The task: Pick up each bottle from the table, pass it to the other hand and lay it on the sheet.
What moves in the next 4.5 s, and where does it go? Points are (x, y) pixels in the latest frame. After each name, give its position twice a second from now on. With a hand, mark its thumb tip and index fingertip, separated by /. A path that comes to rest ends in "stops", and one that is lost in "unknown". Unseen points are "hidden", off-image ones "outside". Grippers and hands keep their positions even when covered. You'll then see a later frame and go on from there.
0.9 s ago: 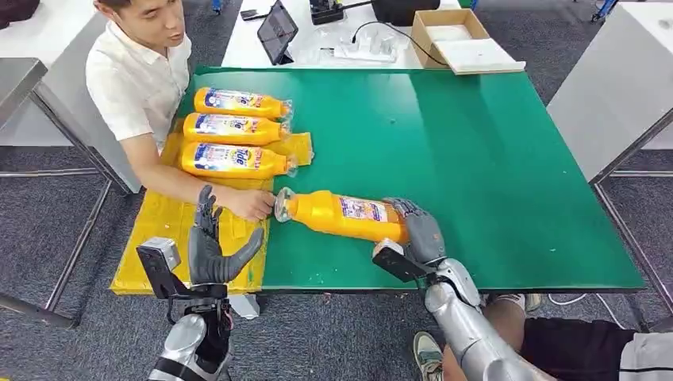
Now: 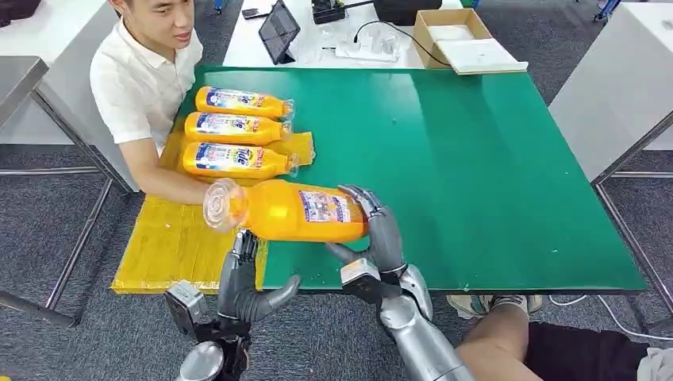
orange detergent bottle: (290, 211) (251, 236) (241, 247) (240, 249) (242, 252) (249, 243) (230, 218) (216, 210) (218, 216) (219, 217)
left robot hand: (298, 277)/(250, 224) (292, 267)/(250, 200) (288, 264)/(248, 195) (283, 265)/(257, 215) (278, 271)/(257, 223) (258, 267)/(246, 216) (236, 239)/(233, 195) (230, 227)/(228, 189) (241, 236)/(240, 187) (258, 208)/(232, 144)
right robot hand: (327, 245)/(340, 187) (295, 274)/(301, 213) (282, 288)/(286, 227) (276, 294)/(293, 222) (288, 300)/(311, 228) (350, 292)/(376, 231) (375, 283)/(403, 226) stops
human hand (person in white shirt) on the left: (242, 197)/(244, 207) (251, 189)/(255, 196) (178, 177)/(183, 186) (158, 167)/(165, 179) (152, 173)/(144, 196) (161, 164)/(151, 179) (164, 161)/(154, 173) stops
human hand (person in black shorts) on the right: outside outside outside outside (641, 315)/(650, 329) (629, 356)/(641, 363) (606, 345)/(604, 340) (599, 328)/(597, 317) outside outside

